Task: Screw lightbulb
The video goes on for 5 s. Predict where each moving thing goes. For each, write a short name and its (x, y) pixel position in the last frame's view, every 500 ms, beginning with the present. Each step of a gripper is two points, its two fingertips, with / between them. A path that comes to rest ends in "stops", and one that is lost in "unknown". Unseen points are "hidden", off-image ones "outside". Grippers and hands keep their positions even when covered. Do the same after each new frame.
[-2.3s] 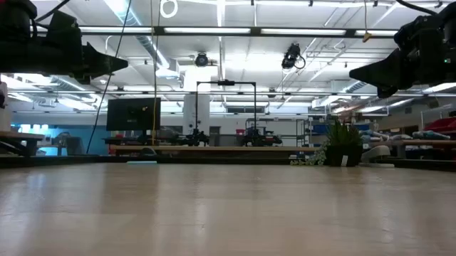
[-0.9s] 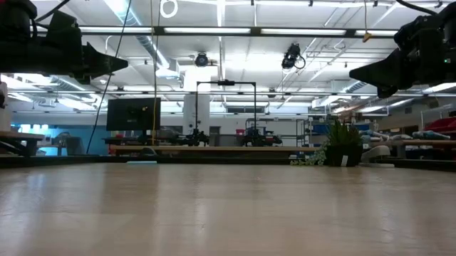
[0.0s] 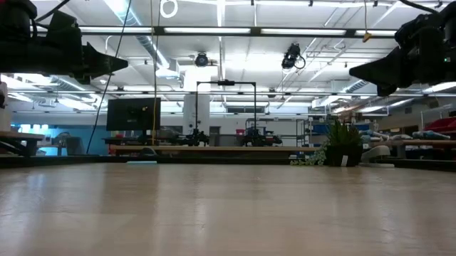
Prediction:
robot's right gripper: (348, 71)/(348, 71) (354, 29)/(354, 30) (330, 39)/(330, 46) (339, 59)/(342, 68) (405, 88)/(413, 97) (446, 123)/outside outside outside (455, 153)/outside outside outside

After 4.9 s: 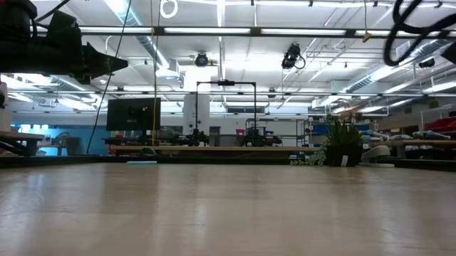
white light bulb: hidden hidden (455, 157) (455, 157) (455, 157) (369, 157) (357, 157) (370, 157) (375, 157) (368, 156) (309, 156)
robot's right gripper: outside outside outside outside outside (370, 134)/(370, 134) (372, 157)/(373, 154) (360, 171)/(368, 170) (394, 161)/(412, 154) (365, 172)/(382, 169) (320, 153)/(320, 153)

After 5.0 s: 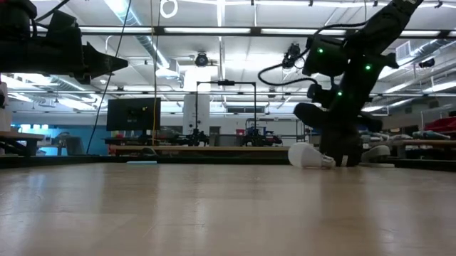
robot's left gripper: (127, 65)/(127, 65) (127, 64)/(127, 64) (127, 26)/(127, 26) (140, 30)/(140, 30) (57, 42)/(57, 42) outside outside outside outside outside (21, 121)/(21, 121)
robot's right gripper: (320, 153)/(320, 153) (289, 139)/(292, 140) (280, 134)/(280, 134) (280, 131)/(280, 131) stops

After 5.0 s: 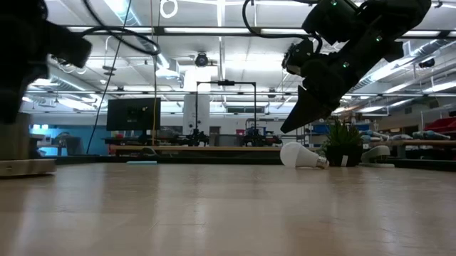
white light bulb: (301, 156) (302, 156) (301, 156) (301, 156) (301, 156) (301, 156) (301, 156) (301, 156) (301, 156) (291, 149) (259, 119)
metal lamp socket base: (9, 149) (107, 152) (196, 152) (240, 148) (234, 153) stops
white power strip with cord: hidden hidden (7, 171) (29, 175) (40, 174) stops
robot's left gripper: (14, 121)/(14, 121) (118, 125)/(118, 125) (201, 125)/(201, 124) (239, 117)/(239, 116) (234, 117)/(234, 116) (246, 57)/(247, 53) (237, 27)/(235, 16) (228, 38)/(223, 26) (228, 38)/(223, 26) (228, 38)/(225, 27) (221, 13)/(217, 2)
robot's right gripper: (282, 130)/(282, 130) (292, 95)/(292, 96) (304, 75)/(304, 76) (308, 76)/(308, 77) (307, 76)/(307, 78) (303, 80)/(305, 85) (295, 112)/(302, 117) (314, 150)/(312, 146) (306, 160)/(303, 157) (294, 158)/(293, 156) (261, 128)/(262, 131)

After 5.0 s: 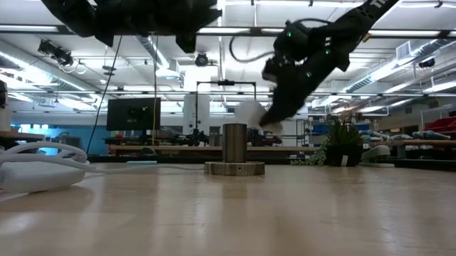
white light bulb: (256, 117) (228, 46) (238, 63) (227, 87) (230, 96) (230, 99) (230, 100) (230, 98) (229, 100) stops
robot's left gripper: (220, 10)/outside outside (223, 5)/outside (224, 15)/(223, 7) (229, 32)/(230, 26) (232, 48)/(233, 42) (235, 58)/(236, 52) (233, 66)/(234, 62) (230, 73)/(232, 68) (228, 63)/(230, 58) (219, 47)/(219, 40)
robot's right gripper: (257, 123)/(257, 126) (227, 55)/(227, 64) (232, 72)/(233, 81) (220, 94)/(222, 103) (224, 104)/(226, 112) (224, 105)/(226, 111) (223, 108)/(225, 114) (223, 108)/(225, 114) (223, 107)/(226, 116) (223, 107)/(226, 116) (230, 100)/(232, 111)

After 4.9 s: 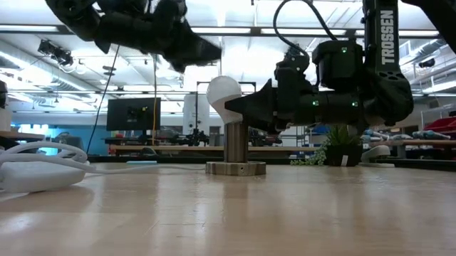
white light bulb: (227, 102) (227, 102) (227, 102) (227, 102) (226, 102) (227, 102) (230, 102) (237, 104) (238, 105) (242, 105) (247, 106)
metal lamp socket base: (236, 153) (236, 153) (236, 153) (236, 153) (236, 153) (236, 153) (238, 153) (244, 153) (246, 153) (248, 153) (251, 153)
white power strip with cord: (40, 174) (40, 174) (40, 174) (40, 174) (40, 174) (40, 174) (41, 174) (49, 173) (60, 172) (65, 172) (70, 171)
robot's left gripper: (220, 54)/(220, 49) (211, 32)/(210, 26) (183, 87)/(183, 83) (198, 114)/(198, 114) (208, 123)/(208, 123) (215, 131)/(215, 130) (215, 134)/(215, 134) (216, 131)/(216, 130) (232, 138)/(232, 138) (234, 160)/(235, 160) (234, 160)/(234, 160)
robot's right gripper: (227, 104)/(229, 114) (247, 96)/(248, 107) (250, 43)/(250, 56) (235, 29)/(238, 42) (223, 63)/(221, 75) (218, 68)/(217, 79) (221, 82)/(220, 93) (228, 86)/(226, 94) (229, 87)/(227, 95) (241, 82)/(238, 89) (247, 82)/(244, 89)

